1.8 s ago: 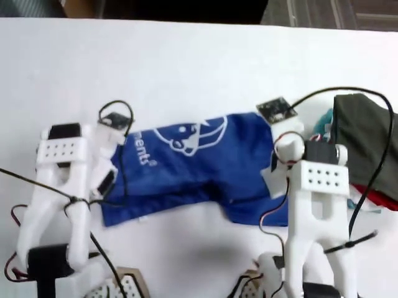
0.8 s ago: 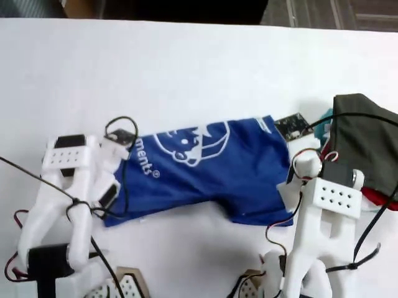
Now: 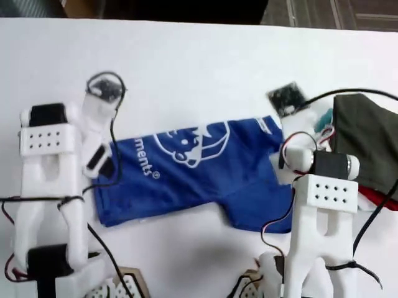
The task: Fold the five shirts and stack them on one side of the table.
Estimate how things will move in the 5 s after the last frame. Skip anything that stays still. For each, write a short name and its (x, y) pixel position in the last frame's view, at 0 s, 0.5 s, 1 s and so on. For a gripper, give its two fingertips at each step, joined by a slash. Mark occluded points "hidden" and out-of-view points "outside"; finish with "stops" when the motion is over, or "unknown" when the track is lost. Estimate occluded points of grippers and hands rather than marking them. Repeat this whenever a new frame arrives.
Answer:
blue shirt with white print: (199, 173) (199, 173) (196, 171) (191, 168) (188, 167) stops
left gripper: (111, 176)/(90, 173) (116, 172)/(100, 169) (114, 170)/(97, 166) (101, 163)/(86, 159) (85, 146)/(71, 145) (76, 137)/(63, 138) (79, 142)/(70, 143) (83, 147)/(77, 148) stops
right gripper: (279, 181)/(295, 176) (264, 153)/(280, 149) (261, 134)/(276, 131) (270, 115)/(284, 115) (263, 115)/(278, 110) (249, 140)/(263, 129) (241, 182)/(253, 168) (233, 225)/(243, 207) (234, 221)/(245, 204) (235, 219)/(245, 203) (234, 227)/(242, 213)

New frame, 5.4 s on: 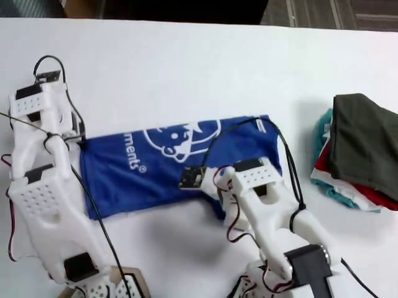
blue shirt with white print: (187, 168) (187, 168) (186, 169) (183, 167) (178, 164) (174, 161) stops
right gripper: (233, 227)/(239, 217) (233, 224)/(236, 219) (229, 217)/(234, 213) (227, 200)/(232, 196) (221, 178)/(225, 173) (213, 156)/(217, 151) (212, 141)/(216, 137) (218, 141)/(227, 130) (227, 147)/(239, 135) (225, 151)/(236, 142) (226, 139)/(233, 133)

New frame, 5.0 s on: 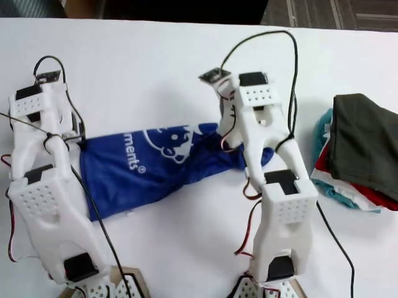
left gripper: (83, 147)/(77, 148) (83, 147)/(77, 148) (83, 147)/(77, 148) (93, 152)/(87, 153) (108, 161)/(101, 161) (109, 171)/(102, 170) (91, 150)/(85, 151) (93, 148)/(87, 148) (101, 152)/(95, 152) (89, 148)/(83, 148) (92, 132)/(76, 133)
right gripper: (226, 139)/(233, 133) (230, 126)/(236, 121) (234, 115)/(244, 109) (243, 140)/(256, 130) (244, 155)/(254, 148) (257, 158)/(264, 153) (262, 158)/(267, 154) (263, 159)/(268, 156) (264, 161)/(269, 157) (266, 161)/(272, 157) (277, 143)/(290, 135)

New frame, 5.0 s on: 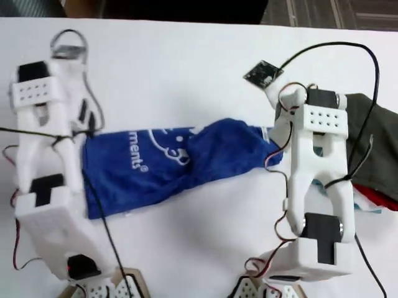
blue shirt with white print: (178, 161) (178, 161) (177, 161) (177, 160) (176, 160) (176, 161) (176, 161) (175, 161) (169, 160) (161, 155) (165, 153)
left gripper: (92, 132)/(76, 133) (123, 158)/(107, 157) (133, 169)/(117, 166) (129, 170)/(114, 166) (121, 170)/(105, 167) (112, 171)/(94, 170) (104, 174)/(83, 174) (97, 182)/(75, 183) (85, 177)/(76, 177) (66, 164)/(57, 165) (57, 161)/(40, 163)
right gripper: (277, 143)/(290, 135) (250, 170)/(264, 160) (245, 175)/(259, 164) (255, 166)/(269, 156) (255, 160)/(267, 151) (252, 154)/(263, 148) (249, 150)/(259, 145) (249, 150)/(259, 145) (247, 149)/(258, 145) (245, 146)/(257, 143) (251, 140)/(265, 136)

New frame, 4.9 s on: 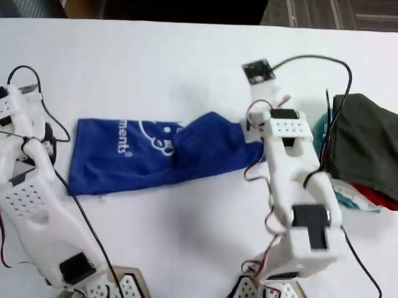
blue shirt with white print: (165, 153) (165, 153) (165, 153) (165, 153) (165, 153) (165, 153) (154, 152) (141, 150) (143, 147) (177, 146) (182, 146)
left gripper: (52, 161)/(35, 163) (76, 160)/(60, 160) (79, 162)/(63, 161) (81, 162)/(66, 161) (83, 162)/(69, 161) (86, 163)/(73, 161) (73, 156)/(63, 155) (56, 148)/(50, 149) (80, 129)/(75, 129) (165, 129)/(160, 127) (204, 143)/(200, 139)
right gripper: (248, 142)/(261, 138) (267, 132)/(282, 129) (288, 141)/(302, 136) (291, 146)/(305, 142) (288, 148)/(302, 143) (285, 149)/(299, 144) (286, 154)/(300, 148) (288, 159)/(302, 153) (304, 182)/(318, 178) (348, 192)/(359, 193) (349, 204)/(359, 207)

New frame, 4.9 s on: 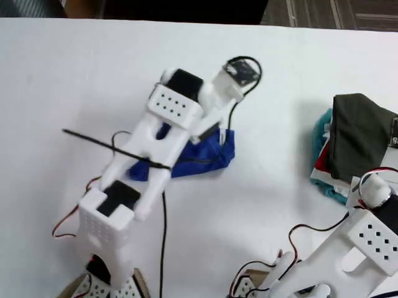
left gripper: (200, 142)/(195, 139) (214, 144)/(210, 140) (219, 145)/(211, 140) (223, 148)/(209, 140) (217, 148)/(204, 140) (211, 148)/(200, 140) (205, 145)/(194, 138) (197, 138)/(186, 132) (200, 133)/(189, 127) (203, 137)/(194, 131) (200, 139)/(195, 136)
right gripper: (349, 204)/(359, 207) (349, 204)/(359, 207) (349, 204)/(359, 207) (348, 204)/(358, 206) (343, 202)/(353, 204) (338, 200)/(349, 202) (335, 199)/(346, 201) stops

